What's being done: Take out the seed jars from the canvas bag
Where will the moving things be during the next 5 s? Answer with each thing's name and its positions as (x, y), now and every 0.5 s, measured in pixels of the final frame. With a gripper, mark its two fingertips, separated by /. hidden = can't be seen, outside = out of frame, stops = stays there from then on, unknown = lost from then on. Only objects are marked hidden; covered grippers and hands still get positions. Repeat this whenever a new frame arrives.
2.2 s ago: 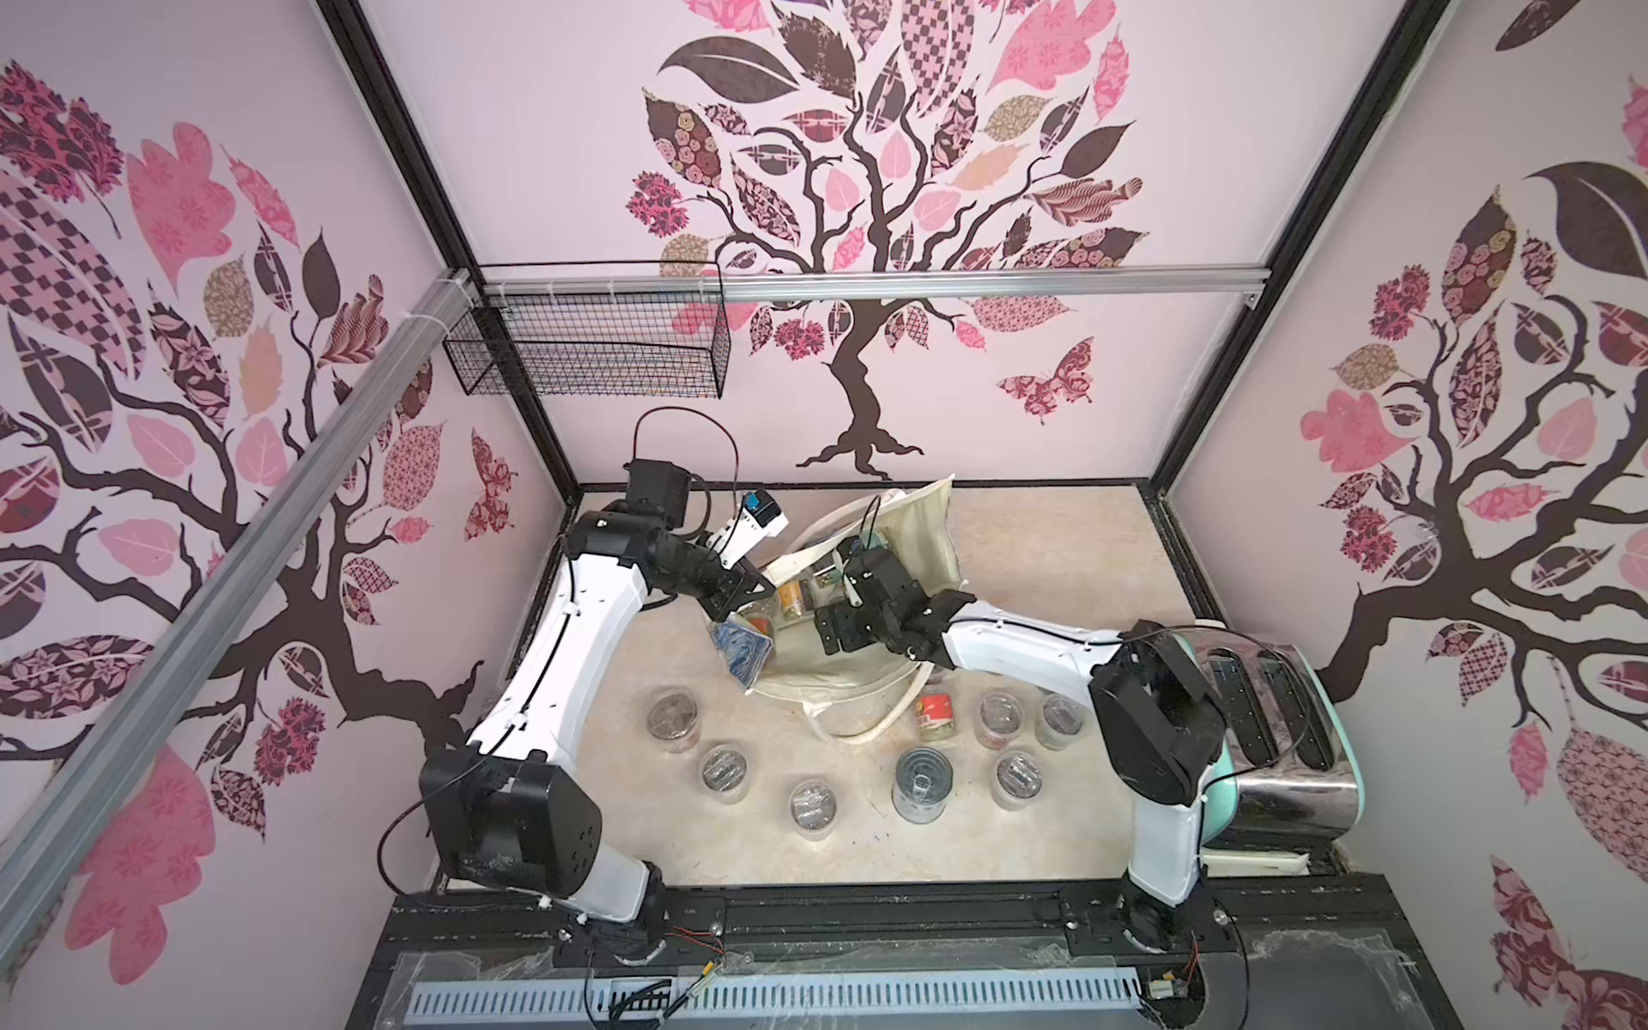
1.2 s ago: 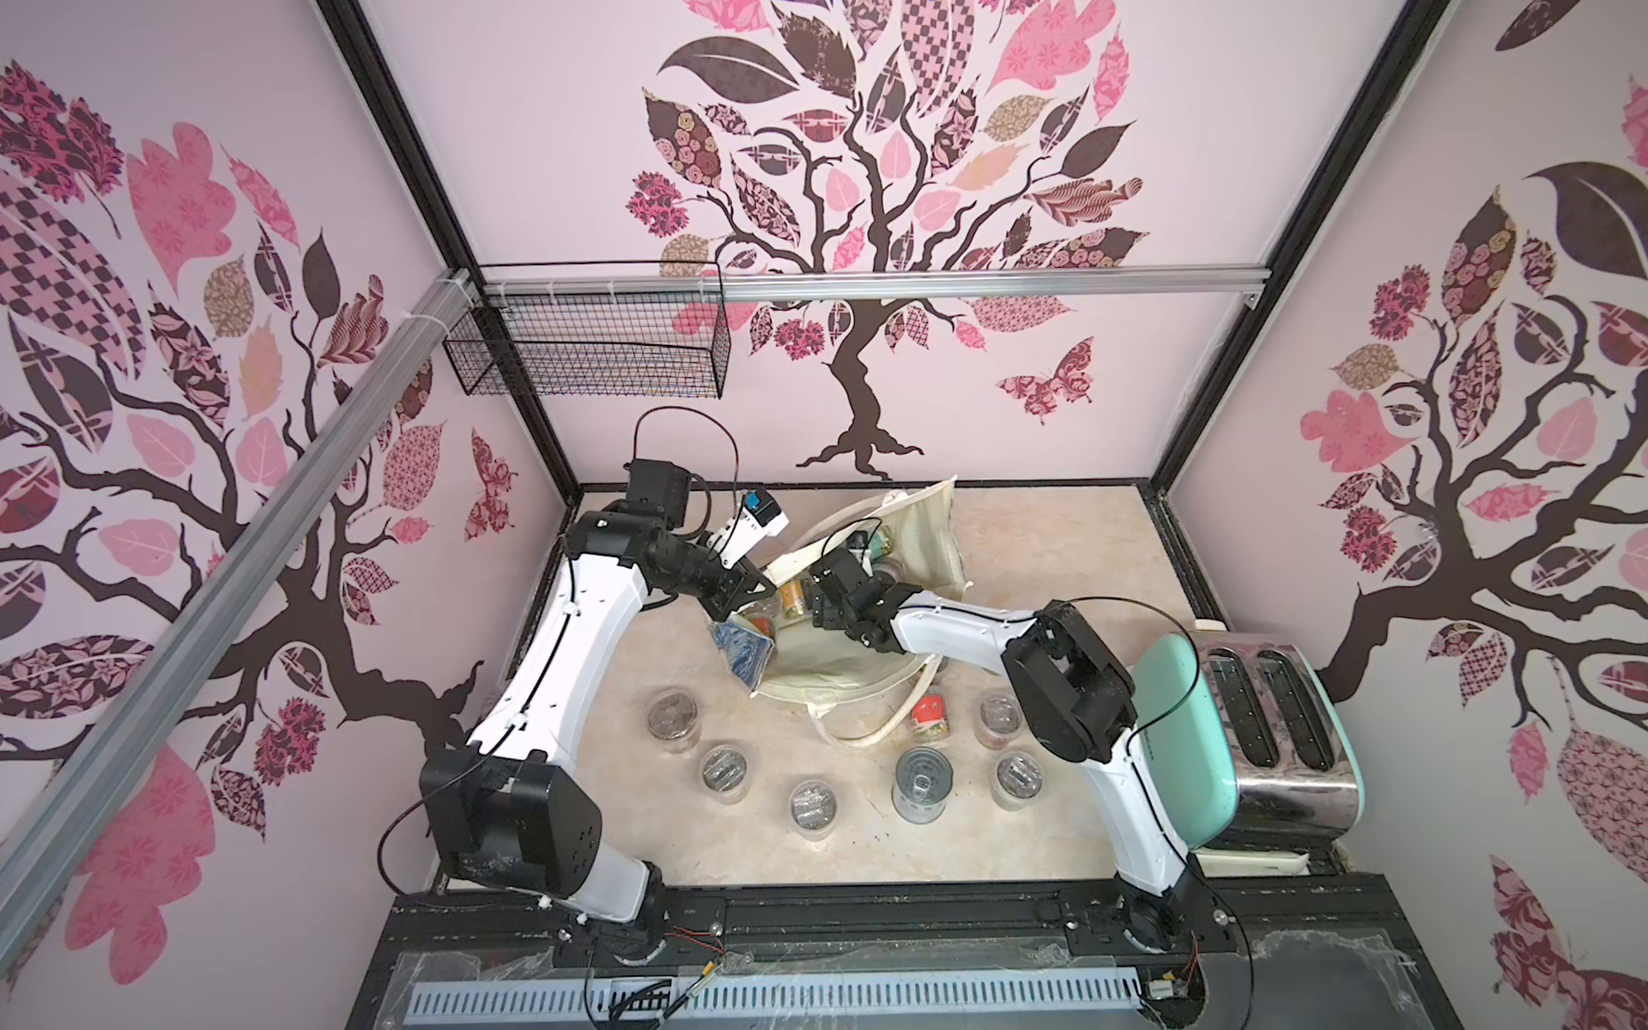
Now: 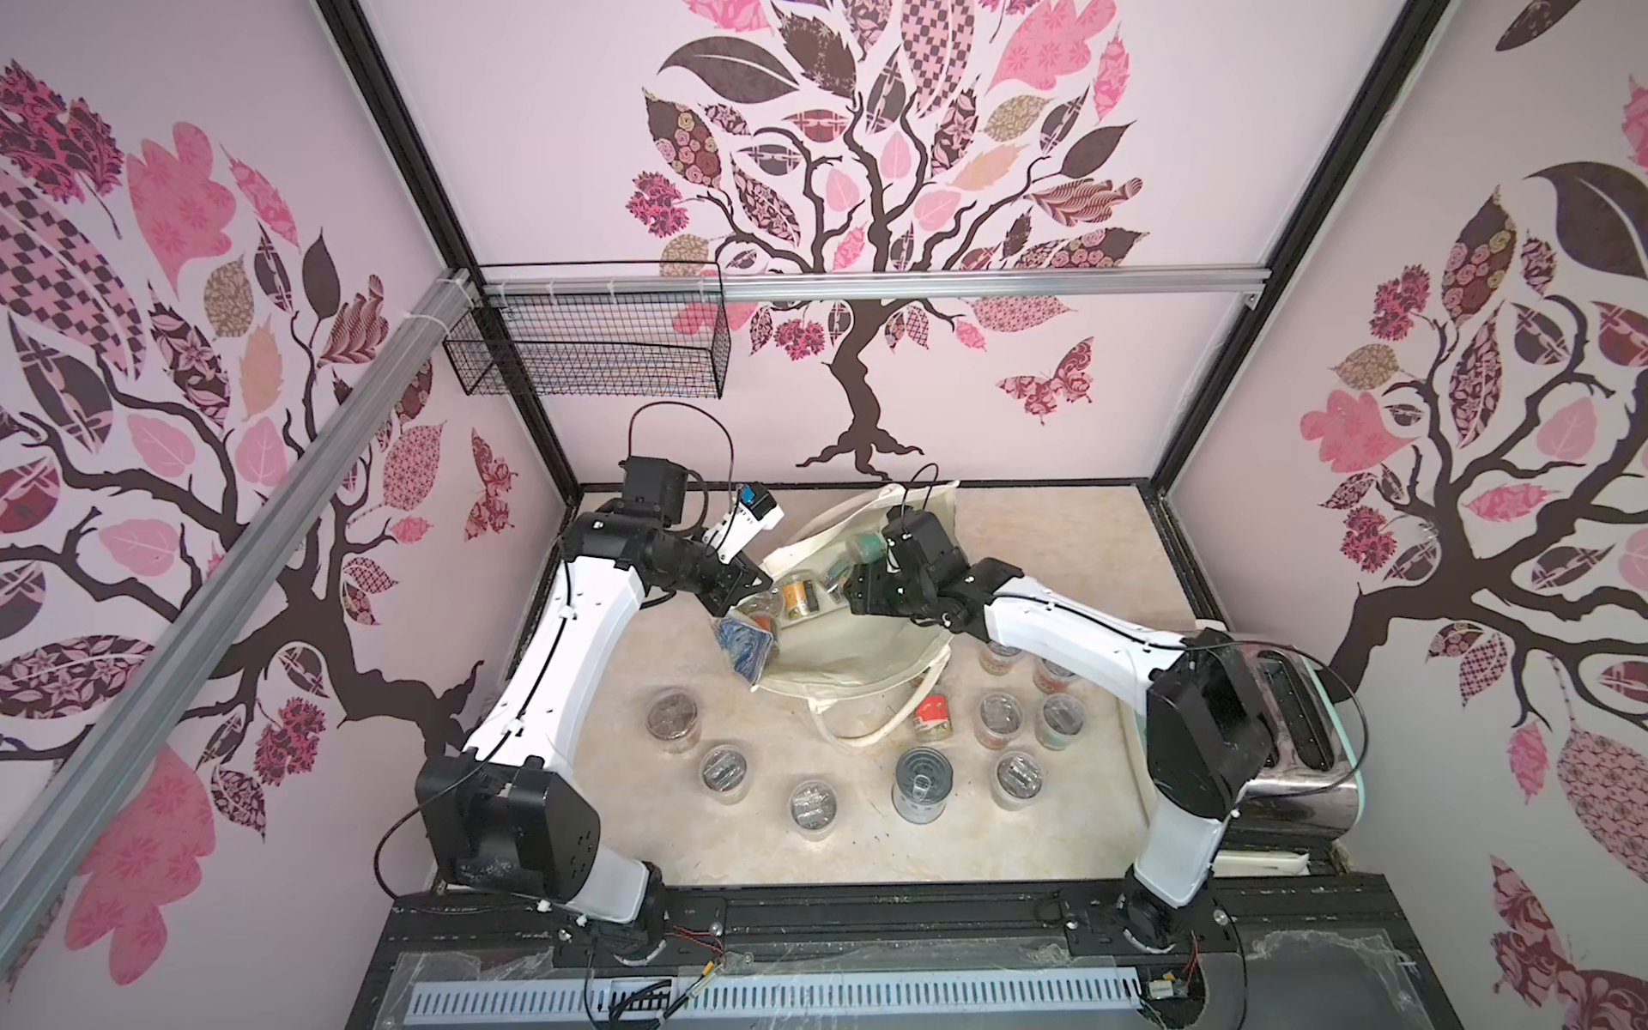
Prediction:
cream canvas bag: (847, 603) (824, 564) (828, 559) (829, 559) (829, 559) (832, 559) (842, 583) (853, 610) stops
red-label seed jar: hidden (868, 603) (851, 715) (861, 745) (868, 760) stops
robot's left gripper: (764, 581)/(766, 583) (728, 523)/(731, 525) (729, 514)/(732, 516) (731, 515)/(735, 516) (736, 518)/(739, 519) (744, 527)/(747, 529) (762, 562)/(764, 564) (785, 593)/(787, 595) stops
robot's right gripper: (844, 585)/(884, 585) (850, 612)/(883, 602) (840, 734)/(868, 705) (858, 768)/(885, 730) (852, 773)/(879, 729) (847, 783)/(878, 733) (815, 691)/(855, 650) (810, 633)/(862, 615) (796, 617)/(840, 609) (793, 606)/(831, 597) (781, 609)/(819, 598)

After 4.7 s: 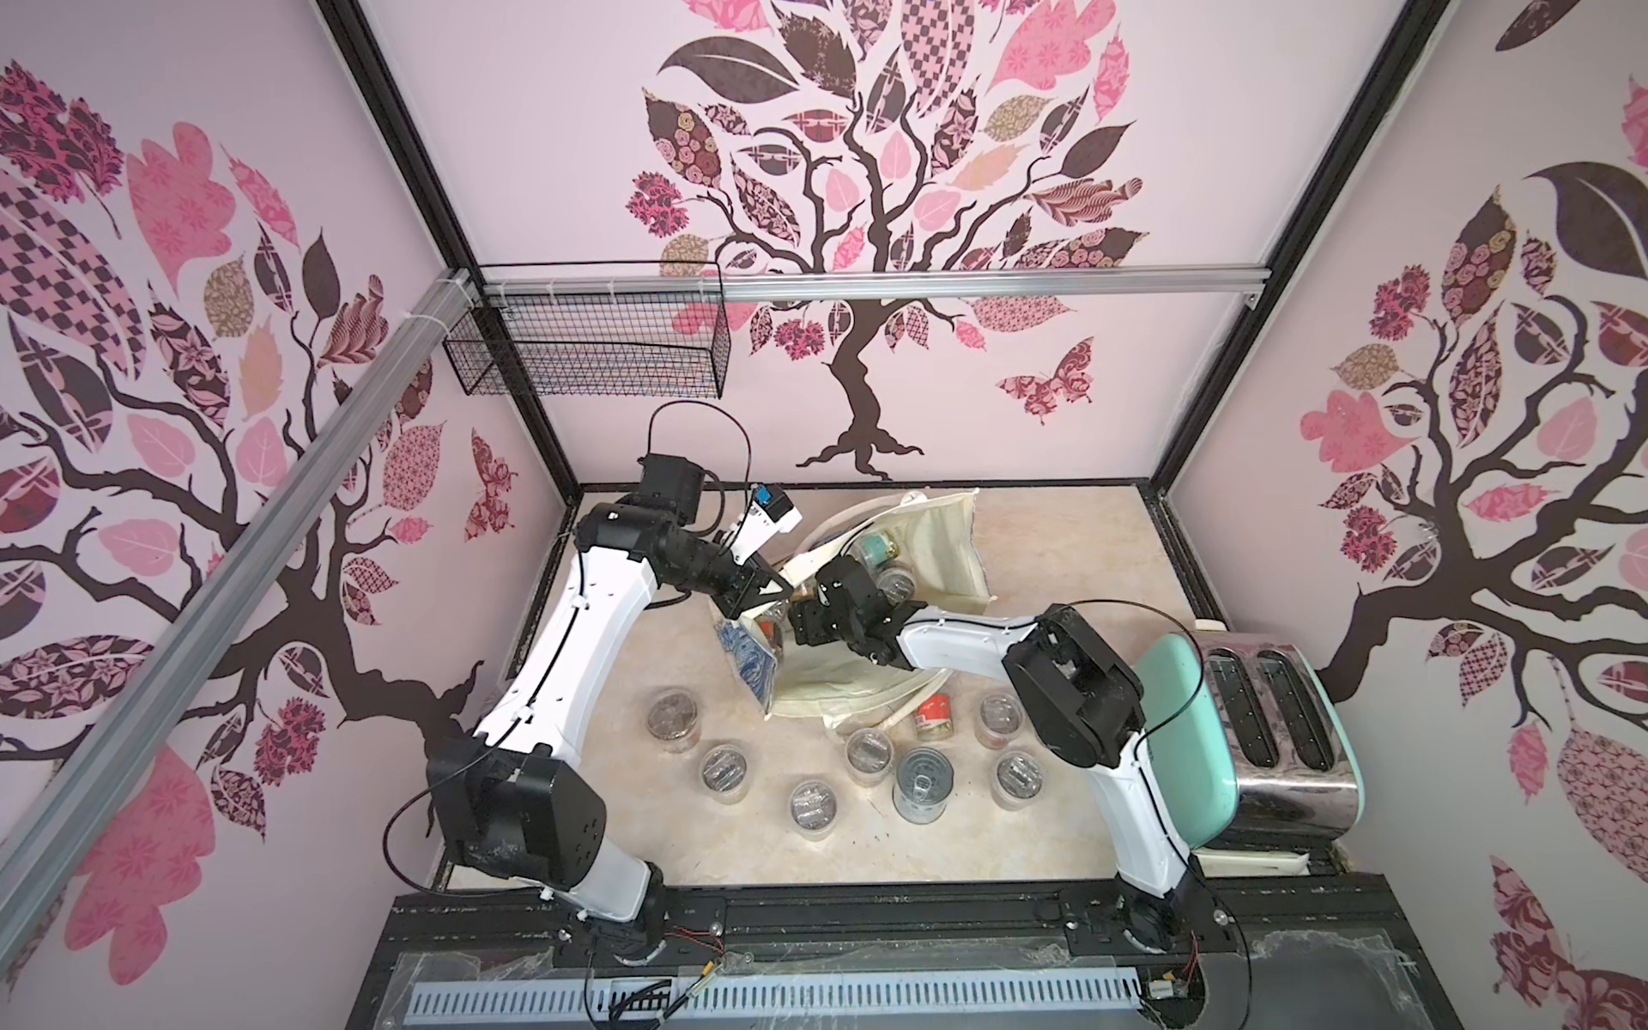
cream canvas bag: (855, 610) (857, 610) (862, 612) (863, 613) (864, 613) (866, 613) (867, 613) (863, 604) (857, 592) (848, 568) (842, 553)
yellow-label seed jar: (806, 605) (806, 605) (808, 605) (810, 609) (811, 610) (811, 610) (811, 610) (827, 599) (847, 585) (818, 642) (793, 697)
robot's left gripper: (788, 590)/(790, 593) (789, 587)/(791, 589) (789, 585)/(791, 587) (784, 579)/(787, 581) (785, 580)/(787, 582) (786, 584)/(788, 586) (785, 585)/(787, 588) (785, 588)/(787, 590) (779, 559)/(782, 560) (777, 532)/(780, 533) (763, 511)/(766, 512)
robot's right gripper: (786, 609)/(823, 599) (780, 605)/(817, 597) (790, 614)/(822, 606) (808, 603)/(841, 590) (787, 593)/(828, 581) (784, 609)/(820, 599) (787, 610)/(813, 602) (810, 599)/(836, 590) (822, 588)/(849, 576) (789, 672)/(809, 643) (772, 741)/(786, 701)

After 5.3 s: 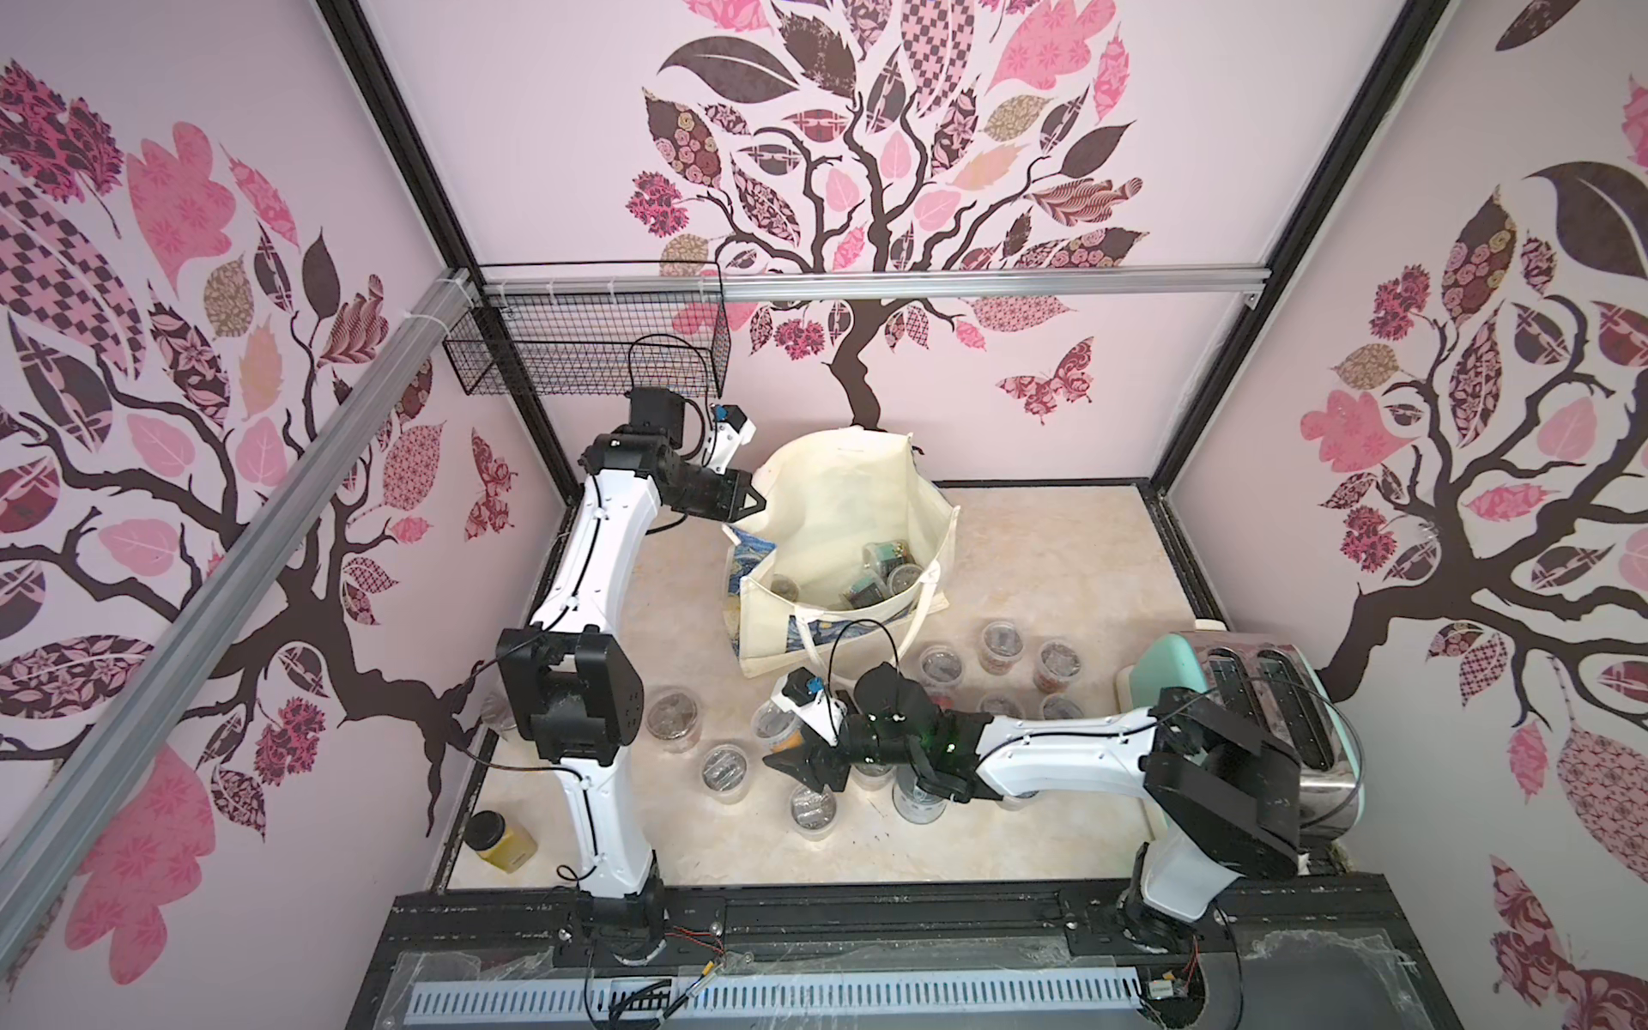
cream canvas bag: (842, 551) (842, 551) (842, 551) (843, 551) (844, 552) (843, 560) (847, 574) (857, 592) (865, 600) stops
yellow-label seed jar: (780, 726) (775, 703) (760, 711) stops
robot's left gripper: (756, 503)/(759, 504) (753, 504)/(755, 505) (753, 505)/(756, 506) (754, 507)/(756, 507) (756, 509)/(758, 510) (774, 541)/(776, 543) (789, 582)/(791, 584) (787, 559)/(789, 561) (798, 562)/(800, 564) (802, 576)/(804, 578) (801, 580)/(803, 582)
robot's right gripper: (763, 761)/(777, 719) (758, 726)/(774, 686) (754, 726)/(771, 685) (754, 730)/(770, 687) (775, 704)/(794, 655) (793, 602)/(832, 565) (835, 616)/(876, 591) (846, 647)/(892, 623) (830, 601)/(882, 592) (839, 598)/(892, 601) (832, 595)/(887, 584)

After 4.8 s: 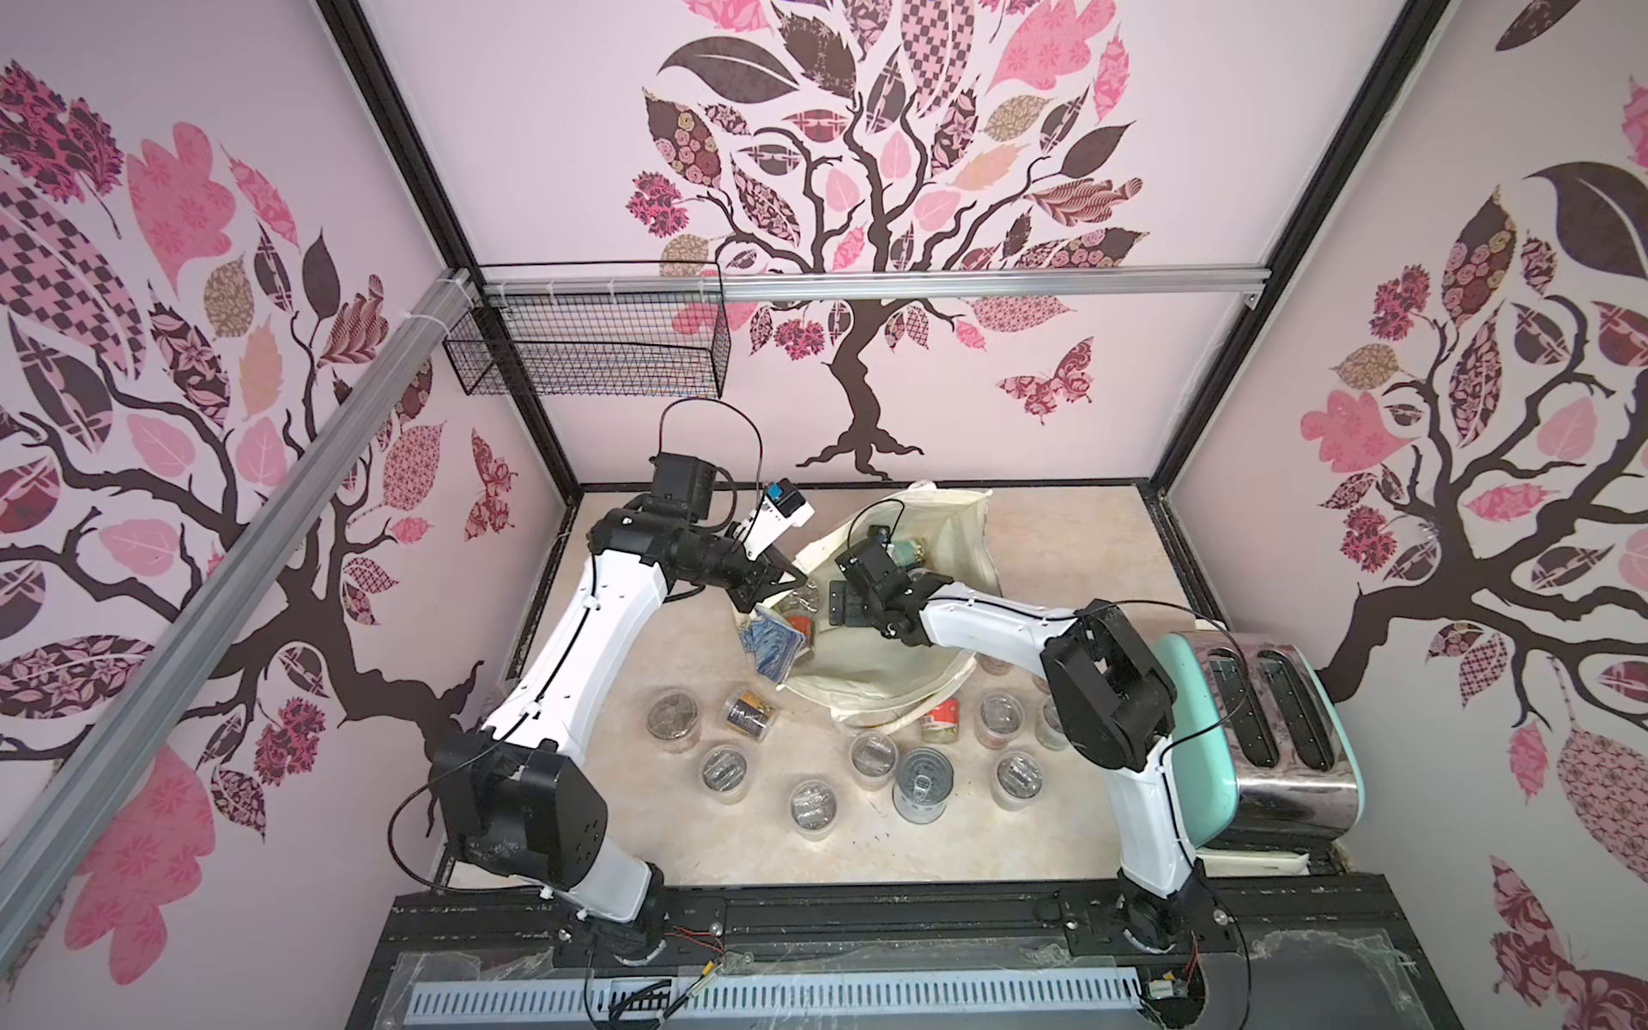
cream canvas bag: (870, 605) (870, 605) (873, 605) (873, 607) (873, 608) (873, 609) (871, 603) (865, 584) (859, 565) (854, 553) (853, 552)
teal-label seed jar: hidden hidden hidden hidden (839, 600) (837, 602) (834, 616) (833, 644) (832, 671) (825, 693) (810, 708)
robot's left gripper: (801, 578)/(803, 581) (801, 580)/(803, 583) (800, 584)/(802, 587) (798, 587)/(800, 590) (798, 589)/(800, 592) (798, 591)/(799, 594) (797, 593)/(799, 596) (790, 582)/(792, 585) (776, 541)/(778, 543) (765, 520)/(768, 522) (766, 518)/(768, 519)
robot's right gripper: (836, 593)/(892, 591) (827, 603)/(877, 580) (831, 622)/(864, 577) (850, 636)/(861, 578) (845, 621)/(842, 562) (846, 628)/(837, 572) (843, 624)/(838, 584) (854, 614)/(854, 574) (855, 620)/(861, 572) (841, 753)/(825, 712) (820, 744)/(802, 707)

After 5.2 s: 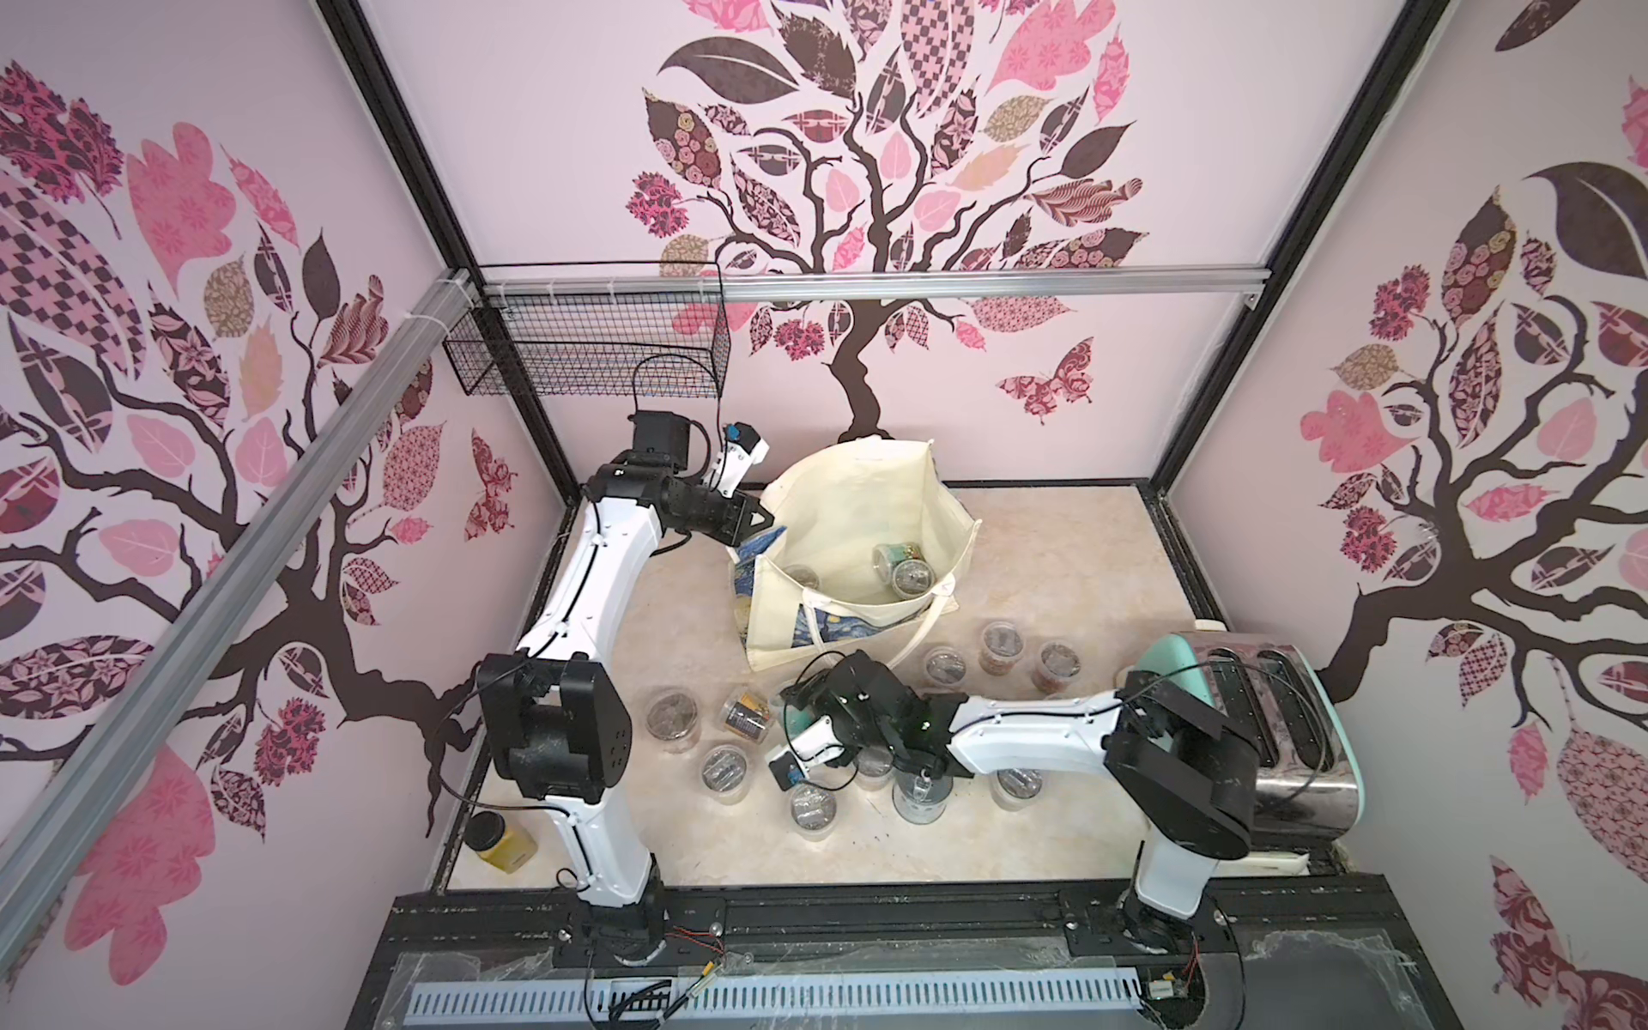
cream canvas bag: (852, 551) (852, 551) (853, 551) (855, 551) (855, 552) (858, 575) (867, 607) (874, 613) stops
red-label seed jar: (873, 760) hidden hidden hidden hidden hidden (904, 739) stops
teal-label seed jar: (803, 713) (799, 719) (799, 727) (809, 743) stops
orange-label seed jar: (798, 582) (798, 582) (798, 582) (798, 582) (799, 583) (803, 591) (809, 600) stops
robot's left gripper: (765, 518)/(768, 519) (769, 519)/(772, 520) (770, 519)/(772, 520) (769, 522)/(772, 523) (769, 524)/(771, 525) (768, 543)/(770, 545) (794, 580)/(796, 583) stops
robot's right gripper: (798, 728)/(780, 693) (793, 736)/(773, 701) (796, 736)/(774, 697) (823, 753)/(797, 710) (839, 754)/(809, 701) (814, 692)/(837, 611) (847, 616)/(897, 591) (869, 611)/(922, 609) (884, 588)/(935, 604) (900, 579)/(955, 597) (899, 576)/(947, 591)

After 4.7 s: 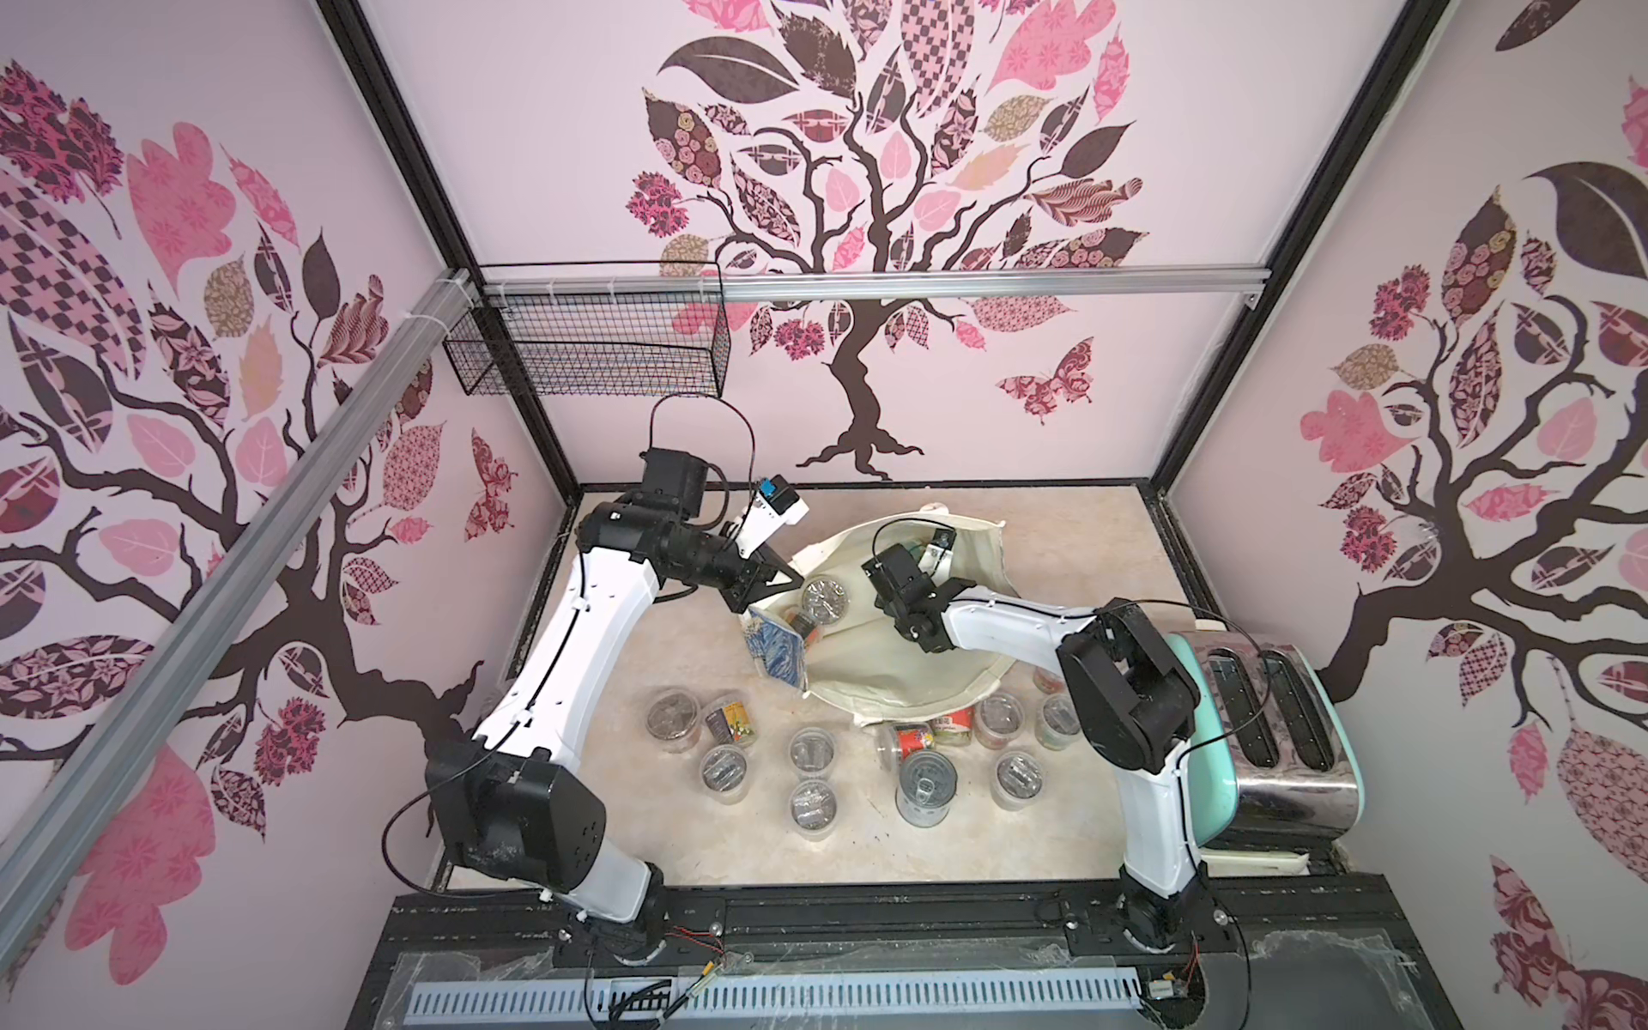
cream canvas bag: (878, 613) (881, 613) (886, 608) (882, 602) (871, 589) (861, 575) (853, 554) (847, 543) (847, 544) (851, 547) (857, 554)
dark-label seed jar: hidden hidden hidden hidden hidden (885, 610) (867, 713) (881, 769) (873, 791) stops
green-label seed jar: hidden hidden (894, 566) (875, 603) (873, 604) (870, 602) (866, 586) (860, 569) stops
robot's left gripper: (798, 580)/(800, 582) (797, 582)/(799, 584) (792, 580)/(794, 582) (791, 577)/(793, 580) (781, 558)/(783, 560) (765, 531)/(768, 533) (745, 500)/(748, 501) (746, 499)/(749, 500) (748, 502)/(751, 503) (754, 510)/(757, 511) (762, 530)/(765, 531)
robot's right gripper: (898, 578)/(951, 595) (899, 577)/(943, 588) (904, 586)/(942, 588) (892, 568)/(931, 567) (896, 582)/(935, 575) (858, 609)/(888, 583) (849, 746)/(870, 703) (857, 789)/(876, 746) (848, 807)/(865, 762) (839, 807)/(862, 748) (824, 715)/(862, 647)

